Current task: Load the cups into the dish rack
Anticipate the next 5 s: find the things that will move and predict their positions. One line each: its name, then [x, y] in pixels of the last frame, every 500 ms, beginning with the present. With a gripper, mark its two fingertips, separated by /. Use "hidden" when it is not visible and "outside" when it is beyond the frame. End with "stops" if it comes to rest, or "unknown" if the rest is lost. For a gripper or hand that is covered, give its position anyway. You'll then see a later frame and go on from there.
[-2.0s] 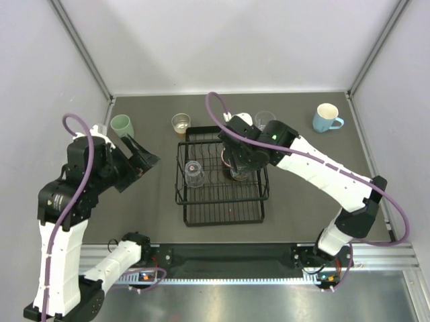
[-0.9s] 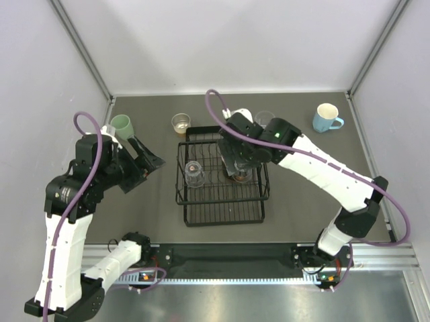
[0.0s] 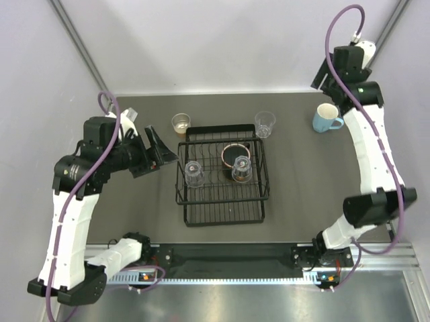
light blue mug: [327, 118] [327, 118] [327, 118] [326, 118] [325, 117] [317, 78] [288, 86] [267, 99] [255, 107] [245, 109] [240, 104]
robot's left gripper: [160, 166]/[177, 158] [150, 174]/[169, 169] [145, 172]/[164, 166] [144, 173]/[163, 165] [144, 166]/[162, 159] [182, 132]/[192, 121] [204, 108]/[209, 103] [225, 111]/[235, 127] [233, 109]/[241, 131] [242, 116]/[245, 132] [242, 116]/[243, 120]
robot's right gripper: [321, 82]/[342, 91] [315, 102]/[330, 107] [312, 106]/[324, 109] [319, 111]/[322, 112] [320, 108]/[321, 108] [321, 69]/[322, 70] [301, 75]/[301, 76] [283, 84]/[282, 85] [271, 92]/[270, 93] [261, 95]/[260, 96] [259, 89]/[257, 90]

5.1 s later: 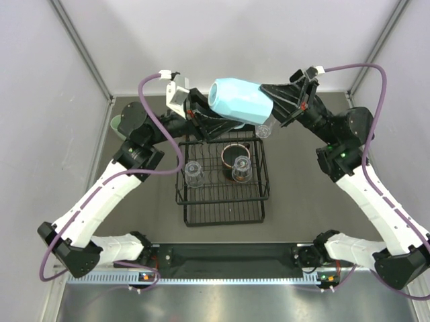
light blue mug: [240, 102] [231, 102] [203, 94] [169, 96] [160, 121] [179, 123] [202, 135] [213, 146] [219, 151] [222, 152] [218, 155]
black patterned mug: [236, 161] [236, 161] [236, 161] [236, 161] [236, 161] [236, 161] [236, 161] [237, 162] [241, 165] [245, 166] [245, 166]
robot's left gripper: [242, 115]/[243, 119] [234, 116]/[235, 119] [210, 110]/[213, 113] [145, 110]/[148, 109] [160, 136]/[162, 136] [178, 134]/[180, 135] [198, 145]/[200, 146] [204, 156]/[205, 158] [212, 158]/[213, 160] [213, 159]/[214, 161] [206, 162]/[208, 164]
robot's right gripper: [259, 88]/[257, 89] [256, 92]/[247, 100] [259, 101]/[251, 112] [284, 115]/[276, 125] [286, 132]/[279, 141] [287, 140]/[281, 149] [288, 146]/[283, 154] [288, 148]/[284, 156] stops

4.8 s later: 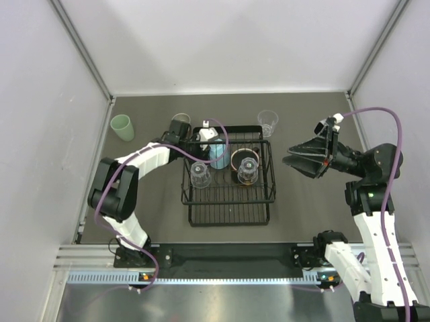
robot's left gripper: [208, 161]/[209, 163] [206, 162]/[207, 164] [204, 160]/[208, 165] [200, 158]/[205, 165] [193, 154]/[199, 161] [181, 150]/[189, 156] [160, 122]/[170, 125] [145, 113]/[154, 112] [148, 116]/[155, 112] [160, 122]/[167, 118] [129, 118]/[142, 109]
robot's right gripper: [288, 149]/[284, 157] [288, 150]/[283, 158] [287, 151]/[283, 159] [287, 150]/[283, 158] [285, 148]/[281, 157] [284, 149]/[281, 157] [285, 148]/[281, 156] [289, 141]/[285, 150] [289, 141]/[288, 149] [299, 147]/[305, 154] [300, 150]/[306, 156]

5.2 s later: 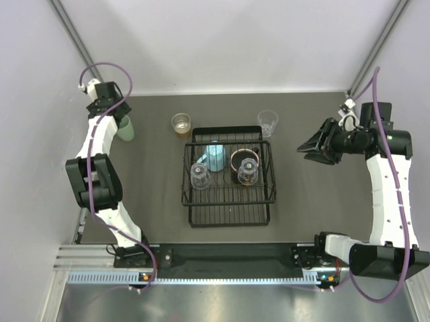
pale green cup: [122, 127] [123, 127] [125, 127] [136, 109] [165, 82] [195, 93] [195, 104] [197, 108] [195, 109] [218, 91] [237, 102]
robot's left gripper: [110, 121]/[123, 111] [101, 132]/[112, 122] [115, 137]/[118, 133] [127, 127]/[127, 127] [154, 72]/[154, 72] [191, 92]/[191, 92] [193, 101]/[193, 101] [196, 105]/[196, 105] [196, 103]/[195, 103] [177, 119]/[183, 114] [157, 133]/[172, 126]
robot's right gripper: [298, 150]/[304, 156] [297, 147]/[303, 153] [297, 143]/[304, 149] [297, 132]/[306, 140] [264, 110]/[276, 119] [239, 101]/[241, 105] [214, 102]/[218, 108] [210, 102]/[211, 106] [207, 101]/[208, 105] [215, 87]/[220, 91] [240, 89]/[254, 92]

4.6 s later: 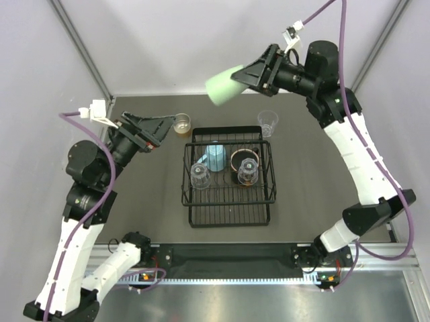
pale green cup: [227, 85] [241, 109] [249, 128] [249, 138] [248, 144] [249, 135] [248, 127] [247, 126] [247, 126] [250, 136] [251, 142]
robot's left gripper: [164, 121]/[175, 115] [156, 137]/[173, 130] [157, 137]/[173, 130] [160, 136]/[177, 129] [160, 136]/[177, 129] [161, 138]/[178, 130] [161, 141]/[178, 133] [161, 141]/[179, 133] [163, 142]/[180, 133] [168, 142]/[184, 133] [169, 142]/[185, 134]
robot's right gripper: [232, 77]/[240, 83] [243, 101]/[258, 102] [244, 121]/[258, 120] [242, 137]/[256, 135] [244, 140]/[257, 138] [245, 129]/[260, 126] [242, 123]/[256, 121] [241, 122]/[255, 120] [241, 123]/[255, 121] [246, 136]/[260, 133] [246, 139]/[261, 136]

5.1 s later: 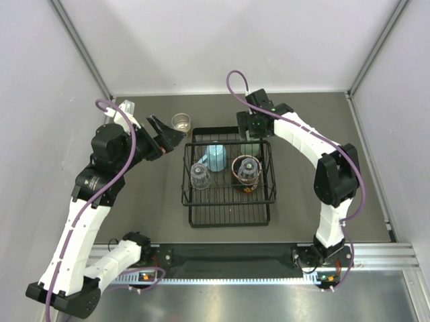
large clear tumbler: hidden hidden [267, 123] [267, 123] [268, 122] [268, 116] [267, 111] [266, 106] [263, 113] [258, 116] [256, 105]
robot's left gripper: [169, 142]/[185, 134] [169, 143]/[185, 134] [167, 143]/[184, 135] [165, 149]/[182, 142] [164, 147]/[180, 141] [183, 130]/[194, 125] [211, 115]/[211, 110] [235, 121]/[236, 123] [244, 118]/[245, 123] [246, 116]/[247, 119] [240, 103]/[248, 105]
robot's right gripper: [244, 139]/[263, 136] [245, 117]/[266, 116] [270, 104]/[288, 108] [272, 118]/[283, 121] [276, 123]/[277, 124] [283, 99]/[284, 99] [279, 95]/[280, 95] [275, 105]/[275, 105] [269, 111]/[269, 111] [262, 115]/[262, 115] [264, 110]/[269, 117]

